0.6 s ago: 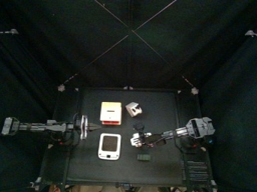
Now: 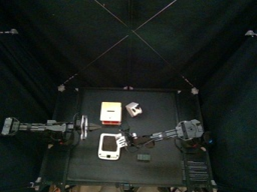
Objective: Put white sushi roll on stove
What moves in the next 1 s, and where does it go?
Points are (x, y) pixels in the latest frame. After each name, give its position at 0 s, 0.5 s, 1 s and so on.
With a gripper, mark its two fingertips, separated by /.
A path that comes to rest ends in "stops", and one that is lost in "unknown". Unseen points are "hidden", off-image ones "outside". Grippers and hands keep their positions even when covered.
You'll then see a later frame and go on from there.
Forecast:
robot's right gripper: (117, 141)/(123, 138) (112, 143)/(118, 141) (112, 143)/(119, 140)

